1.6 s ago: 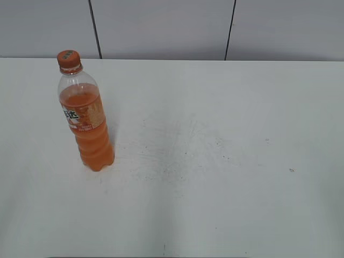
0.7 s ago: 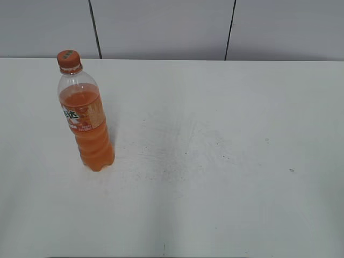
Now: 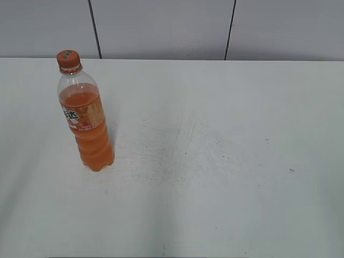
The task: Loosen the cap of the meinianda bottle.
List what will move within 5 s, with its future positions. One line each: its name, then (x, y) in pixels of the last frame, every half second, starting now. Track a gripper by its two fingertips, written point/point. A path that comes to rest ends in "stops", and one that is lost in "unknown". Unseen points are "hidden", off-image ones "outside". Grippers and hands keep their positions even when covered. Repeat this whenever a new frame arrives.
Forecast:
robot's left gripper: outside outside outside/(7, 132) (10, 116)/(34, 124) (20, 127)/(43, 138) (23, 134)/(42, 151) (47, 123)/(59, 149) (80, 125)/(83, 151) (105, 130)/(106, 152) (109, 132)/(110, 150) (109, 132)/(110, 148)

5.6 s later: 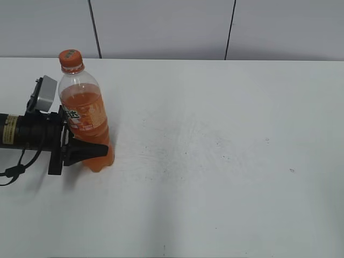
orange soda bottle: (87, 116) (100, 118) (142, 113) (168, 113) (172, 117) (173, 119) (174, 123) stops
orange bottle cap: (70, 58) (89, 62) (133, 56) (161, 56) (168, 63) (170, 65) (171, 69) stops
robot's left gripper: (110, 133)/(111, 148) (121, 135)/(121, 151) (163, 129)/(164, 146) (192, 129)/(194, 145) (192, 135)/(195, 151) (193, 138)/(195, 154) (194, 142)/(195, 158) stops

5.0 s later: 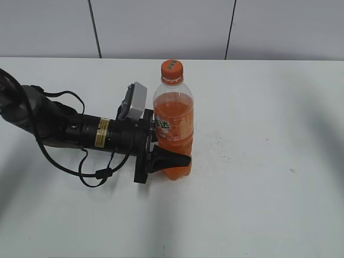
robot's right gripper: outside (326, 8)/outside (210, 29)/(241, 37) (163, 54)/(197, 61) (151, 64)/(183, 68) (158, 76)/(186, 78) (160, 74)/(179, 76) (160, 77)/(176, 72) (163, 87)/(168, 73) (165, 88)/(164, 73) (163, 83)/(161, 67)

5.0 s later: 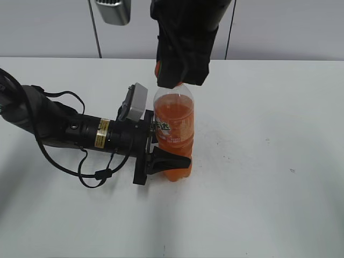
orange bottle cap: (167, 69) (189, 47) (278, 45) (339, 131) (327, 167) (320, 174) (316, 176) (313, 178) stops
robot's left gripper: (194, 144)/(195, 160) (194, 144)/(195, 160) (194, 144)/(195, 160) (194, 144)/(195, 160) (194, 144)/(195, 160) (194, 144)/(195, 160) (194, 144)/(195, 160) (194, 139)/(196, 160) (194, 136)/(196, 160) (195, 107)/(196, 134) (194, 32)/(198, 65)
robot's right gripper: (163, 83)/(161, 67) (173, 51)/(182, 39) (277, 53)/(292, 48) (331, 146)/outside (311, 171)/(326, 173) (306, 178)/(320, 179) (302, 178)/(324, 179) (301, 157)/(324, 160) (306, 144)/(330, 147) (316, 128)/(341, 131) (328, 110)/outside

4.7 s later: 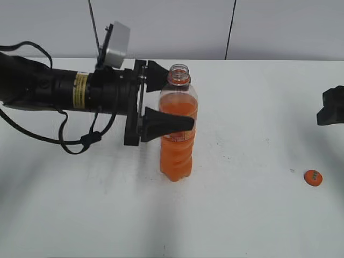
robot's left gripper: (196, 83)/(198, 111) outside/(192, 28) (28, 2)/(64, 10) (7, 84)/(42, 87) outside/(14, 116) outside outside outside stops
robot's right gripper: (320, 121)/outside (333, 108)/outside (343, 110)/outside outside outside outside outside stops

